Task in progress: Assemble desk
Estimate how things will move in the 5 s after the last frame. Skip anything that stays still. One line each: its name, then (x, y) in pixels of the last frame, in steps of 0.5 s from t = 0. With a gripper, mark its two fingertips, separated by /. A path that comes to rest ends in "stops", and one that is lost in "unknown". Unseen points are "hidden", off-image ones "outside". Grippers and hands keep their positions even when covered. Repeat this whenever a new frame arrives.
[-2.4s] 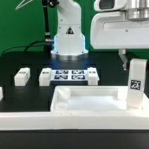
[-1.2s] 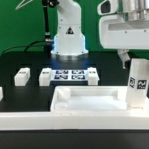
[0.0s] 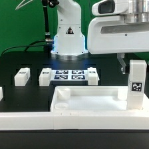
gripper: (130, 73)/(144, 72) (132, 72)/(144, 73) (140, 72)/(147, 75) (128, 69)/outside (123, 71)/outside (128, 73)/(148, 72) (130, 72)/(144, 72) (129, 71)/(137, 73) (130, 70)/(143, 73) (123, 70)/outside (122, 74)/outside

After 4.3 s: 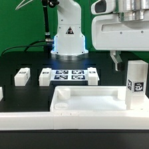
white desk leg: (136, 86) (136, 86) (132, 85) (122, 84) (117, 84) (121, 83) (122, 82) stops
white desk top: (101, 103) (101, 103) (98, 101) (90, 97) (86, 96) (85, 99) stops
gripper: (125, 70)/outside (123, 73)/outside (131, 73)/(145, 73) (121, 72)/(135, 74) (110, 71)/(122, 74) (105, 69)/(128, 76) (103, 47)/(132, 49) (104, 45)/(133, 47) (104, 45)/(132, 47) (98, 33)/(126, 30) (97, 37)/(125, 34)

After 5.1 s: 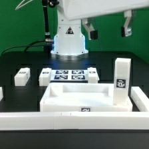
gripper: (95, 40)/(122, 38) (90, 47)/(115, 47) (93, 47)/(121, 45) (91, 49)/(119, 47) (89, 63)/(114, 61) (81, 63)/(104, 61) (81, 64)/(104, 64) (85, 74)/(107, 75) (83, 76)/(103, 78) (81, 79)/(101, 81) (84, 79)/(96, 80)

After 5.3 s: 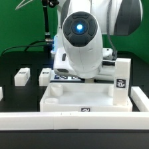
white desk leg: (90, 76) (88, 72) (78, 67) (69, 60) (70, 49) (68, 54) (64, 61) (59, 68) (53, 74) (49, 78) (50, 79)
gripper: (85, 79)/(94, 80) (85, 78)/(94, 79) (69, 61)/(78, 61) (66, 64)/(76, 65) (59, 44)/(71, 43) (58, 45)/(70, 44) (55, 39)/(68, 38) (49, 45)/(62, 45) (43, 49)/(57, 50) (43, 58)/(56, 60) (44, 60)/(57, 61)

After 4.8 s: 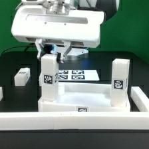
white desk leg: (120, 83) (119, 83) (119, 83) (119, 83) (119, 83) (119, 83) (120, 83) (122, 83) (128, 81) (129, 78) (129, 78)
white desk top: (85, 98) (85, 98) (85, 98) (85, 98) (85, 98) (85, 98) (85, 98) (87, 98) (92, 98) stops
white desk leg: (50, 79) (49, 78) (49, 78) (49, 78) (48, 78) (48, 78) (49, 78) (53, 79) (59, 80) (63, 82) (63, 82)
gripper: (44, 59)/(57, 61) (42, 60)/(58, 61) (36, 59)/(64, 62) (37, 55)/(66, 56) (34, 59)/(63, 60) (38, 63)/(66, 63) (45, 63)/(60, 64) (49, 63)/(58, 65) (60, 65)/(63, 68) (69, 67)/(67, 70) (64, 67)/(74, 71)

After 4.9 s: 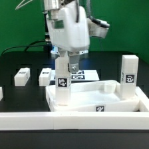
white desk leg: (129, 78) (129, 78) (129, 78) (127, 77) (128, 77) (130, 79) (130, 79) (130, 79) (130, 79) (131, 79) (132, 80)
white desk leg: (63, 82) (63, 82) (63, 82) (65, 82) (66, 83) (66, 84) (64, 84) (63, 84) (62, 84) stops
gripper: (66, 67)/(72, 71) (59, 68)/(77, 71) (54, 70)/(83, 71) (62, 70)/(74, 72) (62, 72)/(67, 74) (71, 72)/(69, 75) (71, 72)/(79, 78) (65, 73)/(83, 77) (47, 73)/(75, 75) (55, 74)/(67, 75) (58, 73)/(61, 75)

